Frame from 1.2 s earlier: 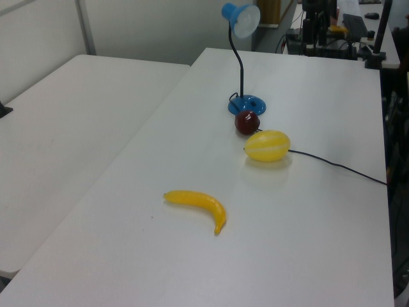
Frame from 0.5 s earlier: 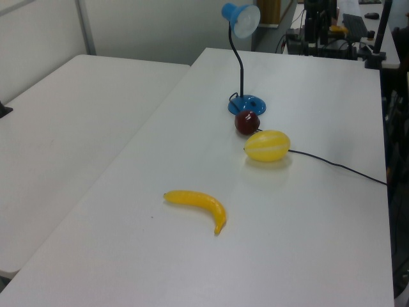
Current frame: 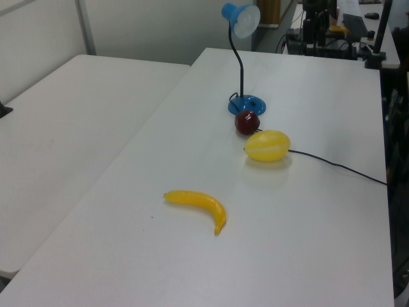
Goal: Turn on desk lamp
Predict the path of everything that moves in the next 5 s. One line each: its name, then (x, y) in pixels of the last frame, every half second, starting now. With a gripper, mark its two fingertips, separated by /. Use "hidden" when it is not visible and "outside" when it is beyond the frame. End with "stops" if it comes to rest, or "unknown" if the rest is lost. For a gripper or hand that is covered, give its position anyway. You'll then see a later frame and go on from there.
gripper: (323, 47)/(313, 56) (311, 52)/(310, 54) (298, 56)/(298, 56) (276, 71)/(276, 71) (267, 87)/(267, 87) (261, 93)/(260, 93) (255, 96)/(255, 96) (254, 101)/(254, 101) (252, 101)/(252, 102) stops

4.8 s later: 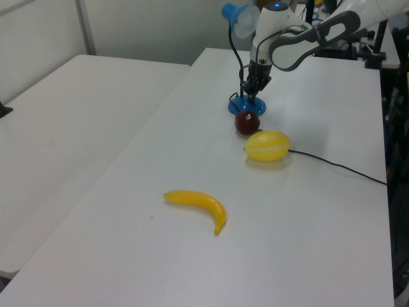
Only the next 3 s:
gripper: (251, 102)/(251, 102) (251, 103)/(251, 103) (249, 101)/(249, 101) (255, 92)/(255, 92) (278, 82)/(277, 82) (312, 68)/(308, 72) (322, 55)/(314, 66)

